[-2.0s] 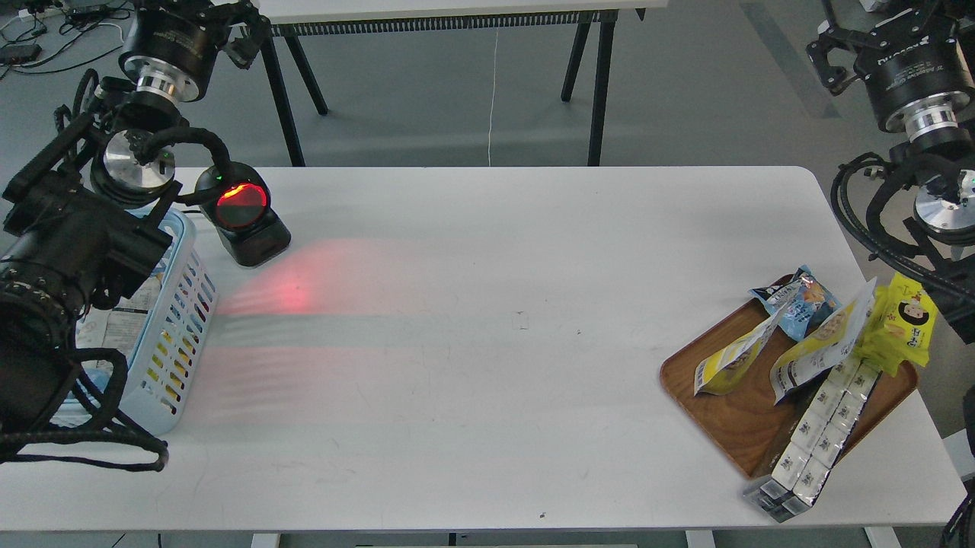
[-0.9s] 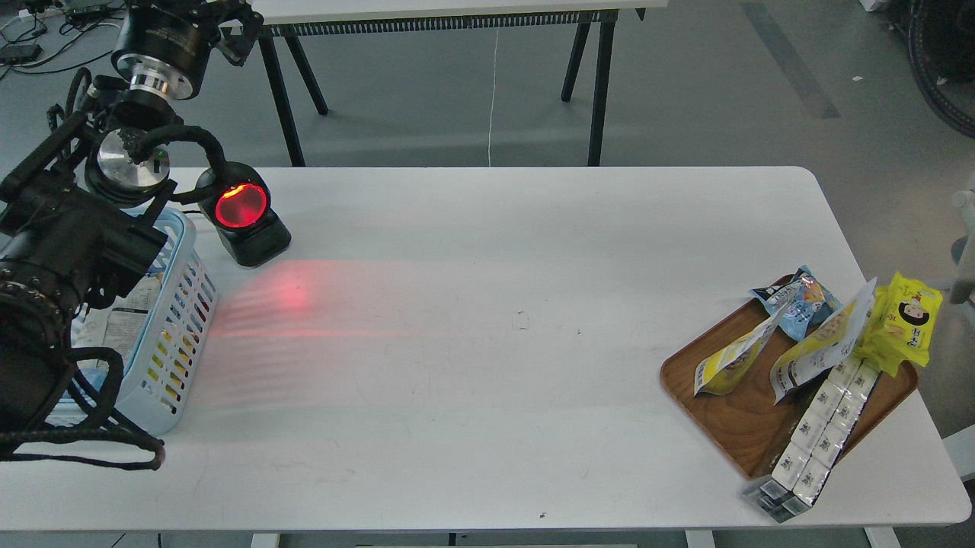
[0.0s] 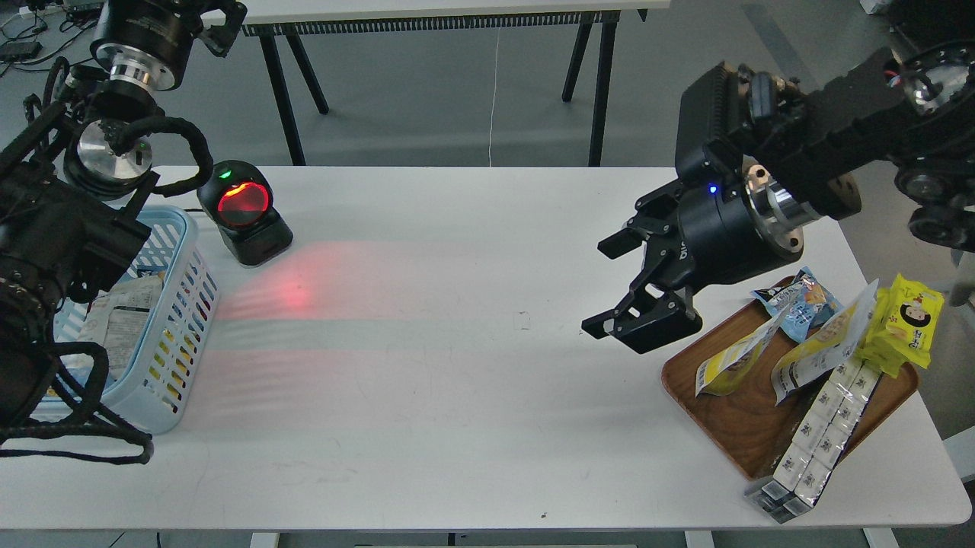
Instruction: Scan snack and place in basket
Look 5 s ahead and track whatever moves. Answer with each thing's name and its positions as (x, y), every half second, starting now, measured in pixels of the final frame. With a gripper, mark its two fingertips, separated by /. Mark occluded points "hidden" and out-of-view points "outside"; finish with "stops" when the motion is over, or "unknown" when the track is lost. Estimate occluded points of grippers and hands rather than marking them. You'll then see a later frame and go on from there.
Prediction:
yellow and white snack pouch: (737, 356) (737, 356) (737, 356) (737, 356) (739, 356) (735, 343) (732, 335) (699, 290) (626, 263) (552, 290) (503, 299)
robot's right gripper: (588, 320)/(605, 247) (684, 369)/(684, 296) (721, 397)/(720, 326) (743, 360)/(752, 294) (755, 343)/(763, 298) (751, 322)/(754, 307) (748, 304)/(748, 304) (733, 270)/(733, 270) (645, 232)/(645, 232) (555, 269)/(555, 269) (511, 269)/(511, 269)

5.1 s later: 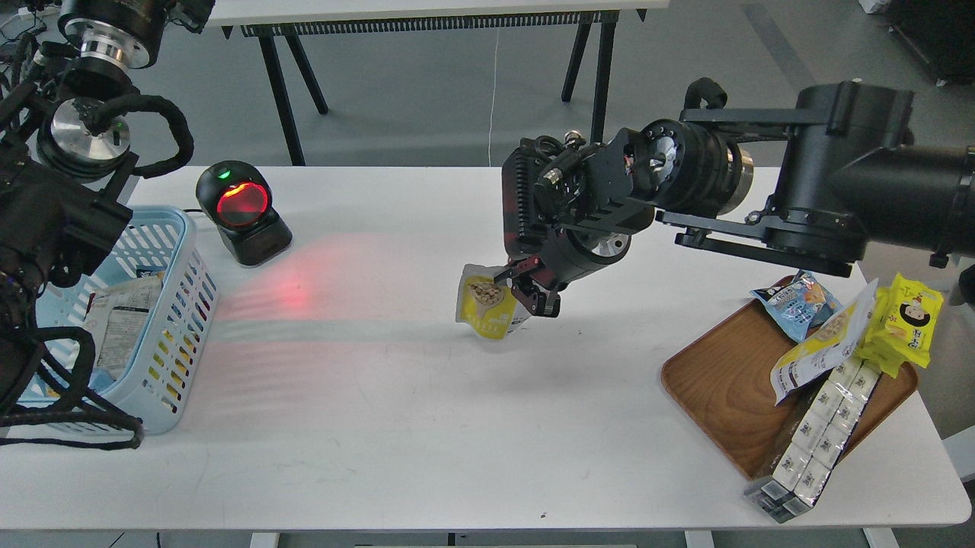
yellow and white snack pouch: (494, 300) (475, 315) (495, 324) (498, 317) stops
robot's left gripper: outside outside outside outside outside outside outside (531, 18)/(475, 16) (576, 227)/(544, 165) (547, 304)/(534, 242) (518, 318)/(508, 279)
robot's right gripper: (503, 271)/(503, 271) (478, 283)/(478, 283) (483, 293)/(483, 290) (483, 297)/(484, 240) (502, 208)/(526, 138) (585, 54)/(624, 61) outside outside/(832, 39) (927, 7)/(836, 56) (901, 1)/(810, 47) (914, 5)/(821, 48)

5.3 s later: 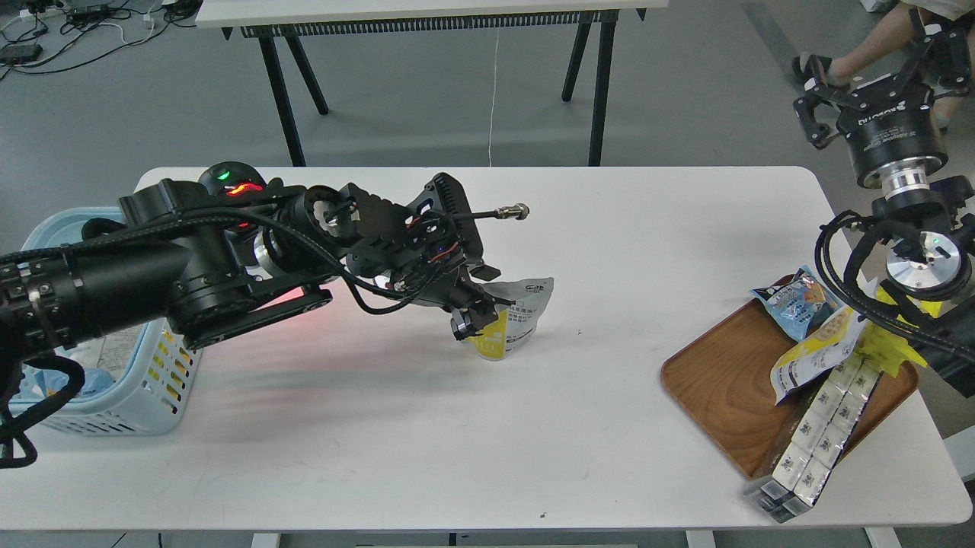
yellow and white snack pouch: (501, 315) (504, 311) (510, 302) (440, 228) (372, 214) (333, 213) (318, 227) (324, 212) (338, 209) (340, 204) (333, 163)
robot's left gripper: (502, 294)/(495, 274) (495, 286)/(493, 280) (506, 286)/(506, 286) (438, 205)/(438, 205) (350, 188)/(350, 188) (322, 195)/(322, 195) (302, 209)/(302, 209) (311, 196)/(311, 196) (319, 187)/(319, 187) (330, 189)/(330, 189) (317, 152)/(317, 152)
robot's right gripper: (918, 4)/(824, 47) (922, 5)/(828, 48) (938, 0)/(842, 43) outside/(852, 37) stops

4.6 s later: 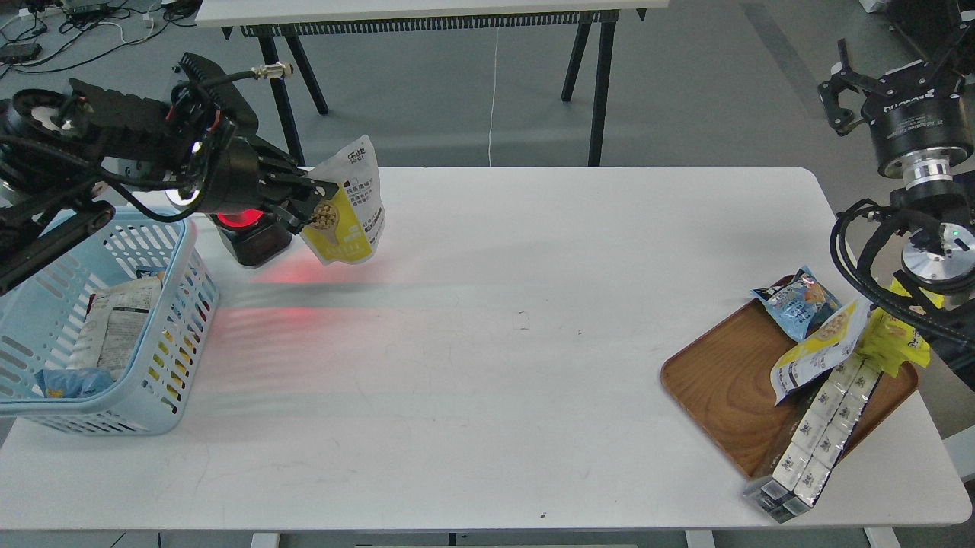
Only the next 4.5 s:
yellow and white snack pouch: (340, 202) (331, 148) (237, 64) (101, 125) (76, 211) (72, 246) (81, 285) stops
robot's left gripper: (328, 184)/(328, 184) (311, 129)/(311, 129) (190, 26)/(190, 26) (50, 90)/(50, 90) (43, 190)/(43, 190) (50, 228)/(36, 223) (54, 124)/outside outside outside outside/(237, 25)
robot's right gripper: outside/(854, 30) outside/(855, 29) outside/(852, 32) outside/(842, 36) (944, 0)/(847, 41) (941, 3)/(845, 43) (939, 3)/(843, 44) outside/(865, 20) outside/(853, 17) outside/(811, 23)

